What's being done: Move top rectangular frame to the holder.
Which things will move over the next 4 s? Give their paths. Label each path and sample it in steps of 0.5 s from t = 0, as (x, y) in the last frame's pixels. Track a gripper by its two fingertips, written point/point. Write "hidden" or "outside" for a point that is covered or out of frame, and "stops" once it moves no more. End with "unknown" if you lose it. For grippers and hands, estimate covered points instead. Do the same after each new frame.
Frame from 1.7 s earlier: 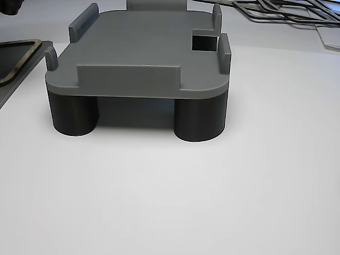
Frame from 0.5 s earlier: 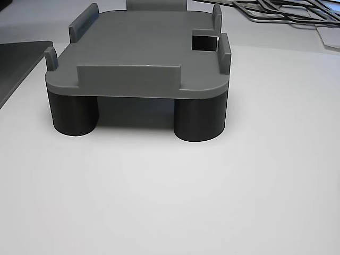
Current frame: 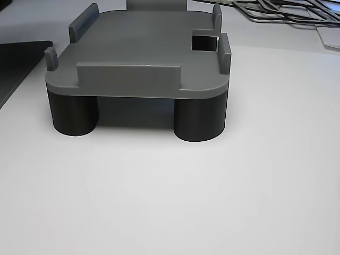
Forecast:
tan rectangular frame: hidden (141, 4) (142, 10) (144, 18) (145, 26) (144, 38) (143, 43) stops
black robot gripper: outside (70, 14)/(80, 10) (67, 22)/(78, 18) (65, 33)/(76, 29) (62, 44)/(74, 39) (53, 36)/(89, 30) outside outside outside

